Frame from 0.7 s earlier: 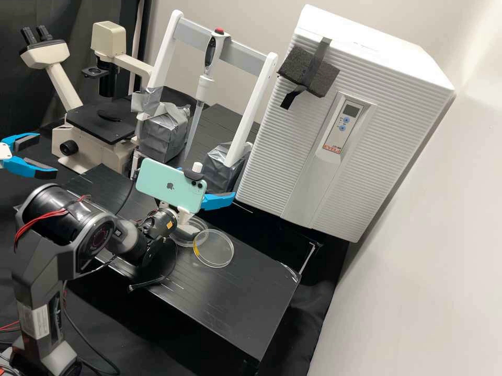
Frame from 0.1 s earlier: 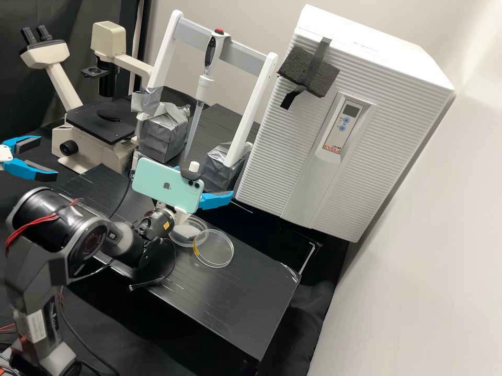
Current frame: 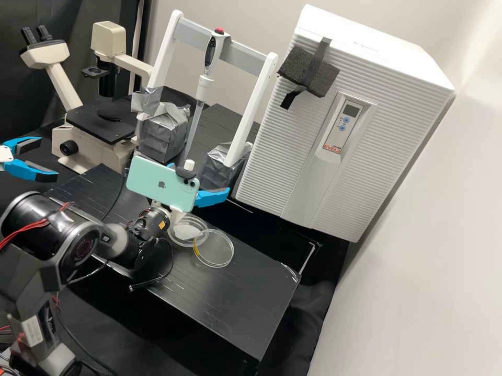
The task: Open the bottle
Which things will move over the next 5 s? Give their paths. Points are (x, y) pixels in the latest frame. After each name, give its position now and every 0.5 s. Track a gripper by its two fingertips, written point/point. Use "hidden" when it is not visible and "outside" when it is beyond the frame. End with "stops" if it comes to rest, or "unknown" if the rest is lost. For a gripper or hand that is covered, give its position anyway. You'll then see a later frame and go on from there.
robot's right gripper: (230, 194)/(164, 163) (197, 187)/(126, 165) (183, 171)/(162, 164) (186, 177)/(165, 170) (183, 178)/(163, 171) (180, 178)/(159, 171) (180, 178)/(159, 171) (182, 166)/(160, 159) (165, 169)/(142, 162) (160, 189)/(138, 182) (180, 207)/(108, 185)

